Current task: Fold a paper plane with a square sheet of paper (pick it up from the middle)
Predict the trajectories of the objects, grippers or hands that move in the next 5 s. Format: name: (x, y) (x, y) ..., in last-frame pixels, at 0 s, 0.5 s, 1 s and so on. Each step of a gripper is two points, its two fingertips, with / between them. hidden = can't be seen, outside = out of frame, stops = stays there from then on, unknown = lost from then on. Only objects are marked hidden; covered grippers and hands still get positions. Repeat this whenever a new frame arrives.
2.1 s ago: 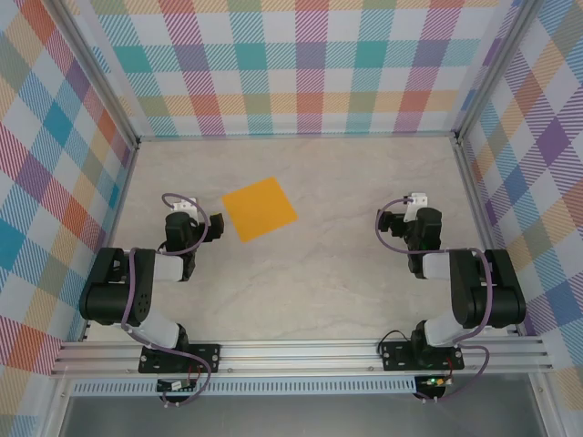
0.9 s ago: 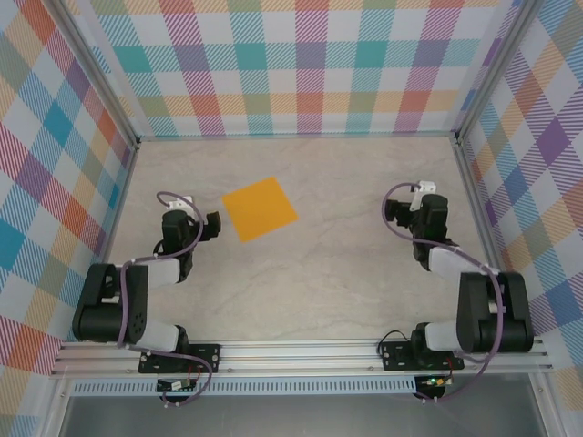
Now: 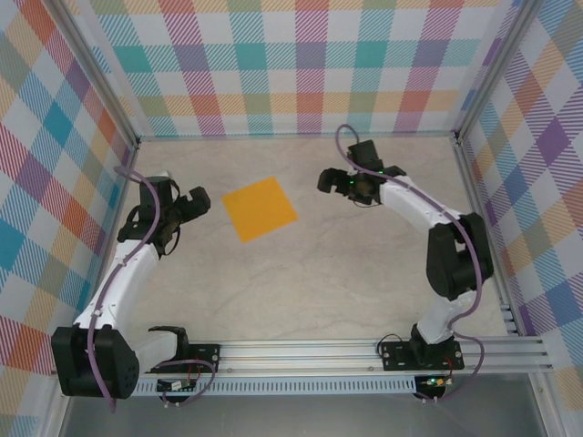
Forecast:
orange square paper sheet: (259, 208) (259, 208) (260, 208) (298, 227) (312, 237) (312, 238) (317, 255) (325, 265) stops
robot's left gripper: (171, 209)/(202, 196) (171, 215)/(202, 202) (173, 219)/(204, 206) (173, 218)/(204, 205) (174, 220)/(204, 207) stops
robot's right gripper: (324, 185)/(352, 193) (278, 204)/(307, 200) (284, 210)/(312, 203) (317, 240)/(345, 230) (308, 235)/(339, 231) (272, 227)/(299, 231) (281, 263)/(309, 262) (297, 256)/(328, 252) (304, 262)/(335, 257) (308, 264)/(339, 260) (309, 264)/(338, 261)

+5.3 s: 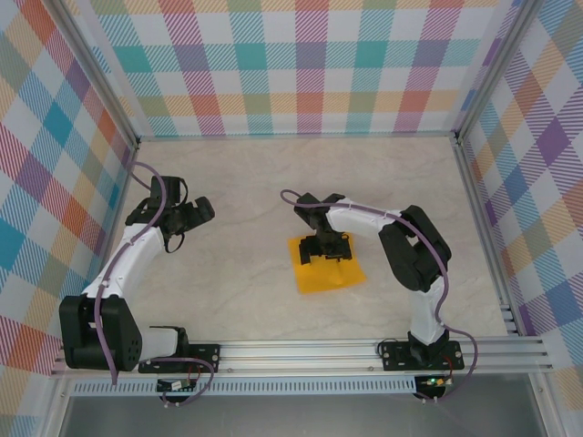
orange square paper sheet: (325, 262) (325, 264) (324, 264) (325, 264) (325, 264) (326, 264) (320, 261) (306, 253) (303, 253) (309, 258) (309, 259)
robot's left gripper: (176, 225)/(206, 211) (176, 225)/(206, 211) (177, 226)/(207, 212) (177, 226)/(207, 212) (178, 225)/(208, 211) (183, 228)/(212, 213) (194, 232)/(220, 216) (224, 243)/(244, 228) (248, 249)/(268, 237) (261, 252)/(281, 242) (269, 251)/(285, 242)
robot's right gripper: (310, 264)/(338, 261) (308, 258)/(340, 256) (306, 270)/(337, 268) (309, 270)/(336, 268) (303, 256)/(335, 255) (304, 257)/(334, 256) (310, 257)/(326, 257) (291, 239)/(296, 241) (307, 247)/(317, 251) (314, 250)/(327, 254) (315, 249)/(328, 254)

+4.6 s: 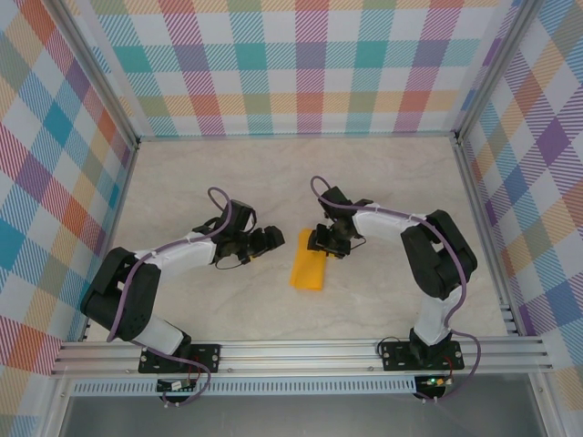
robot's left gripper: (262, 253)/(282, 243) (271, 251)/(286, 242) (283, 252)/(294, 246) (288, 255)/(296, 250) (295, 256)/(301, 253) (298, 256)/(304, 253) (300, 260)/(304, 258) (300, 261)/(303, 259) (298, 264)/(301, 263) stops
robot's right gripper: (313, 250)/(327, 254) (315, 248)/(328, 254) (315, 248)/(328, 254) (315, 248)/(328, 255) (316, 251)/(329, 256) (316, 251)/(330, 257) (315, 251)/(330, 257) (315, 251)/(330, 257) (314, 250)/(329, 256) (324, 241)/(342, 249) (308, 252)/(313, 253)

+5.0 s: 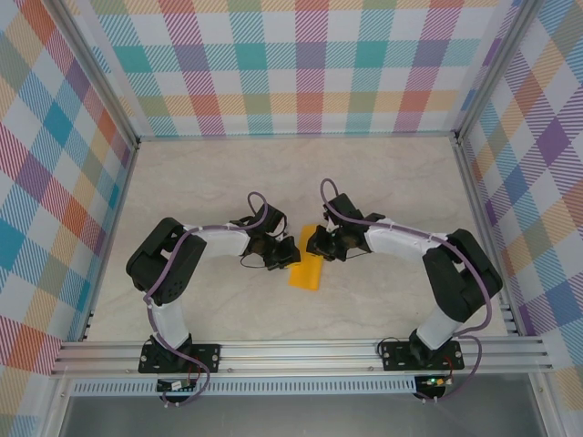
robot's right gripper: (308, 252)/(312, 253) (310, 260)/(314, 262) (315, 261)/(318, 263) (324, 260)/(327, 262) (314, 246)/(315, 247) (317, 251)/(318, 252) (329, 236)/(331, 237) (315, 240)/(316, 241) (326, 231)/(328, 232) (325, 235)/(326, 236) (316, 274)/(317, 275)

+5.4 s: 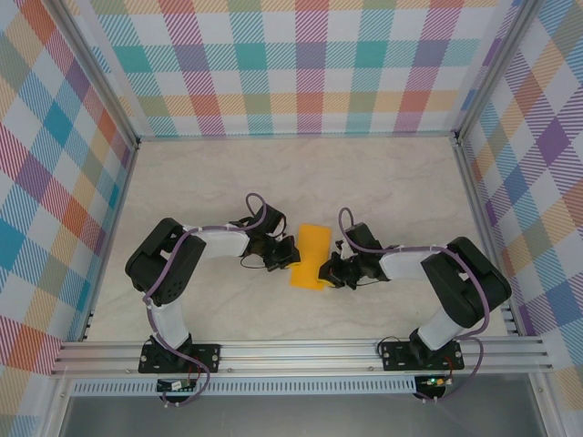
orange square paper sheet: (311, 257) (311, 258) (311, 257) (311, 257) (308, 258) (301, 258) (298, 253) stops
robot's left gripper: (298, 265)/(298, 265) (298, 266)/(298, 266) (298, 265)/(298, 265) (298, 265)/(298, 265) (283, 261)/(289, 259) (268, 263)/(278, 258) (282, 263)/(285, 262) (297, 271)/(297, 271) (297, 274)/(297, 274) stops
robot's right gripper: (318, 280)/(318, 280) (321, 279)/(322, 280) (312, 283)/(313, 284) (324, 291)/(326, 292) (314, 264)/(315, 265) (300, 271)/(301, 272) (294, 257)/(295, 257) (303, 259)/(303, 259) stops

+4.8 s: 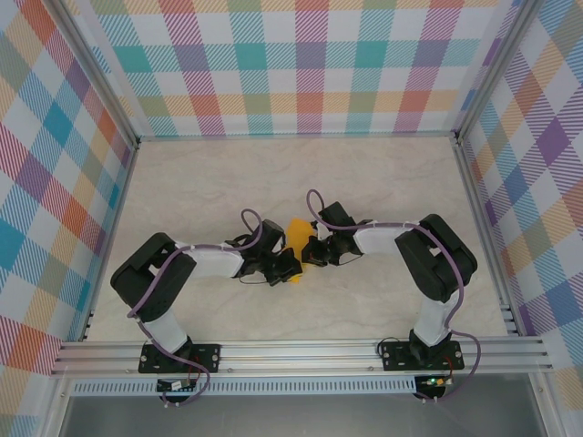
robot's right gripper: (302, 261)/(303, 261) (307, 256)/(307, 256) (316, 234)/(317, 235) (321, 228)/(321, 228) (303, 263)/(303, 263) (302, 264)/(302, 264) (300, 265)/(300, 265) (306, 256)/(306, 256) (325, 224)/(325, 224) (307, 243)/(308, 243) (303, 247)/(304, 247)

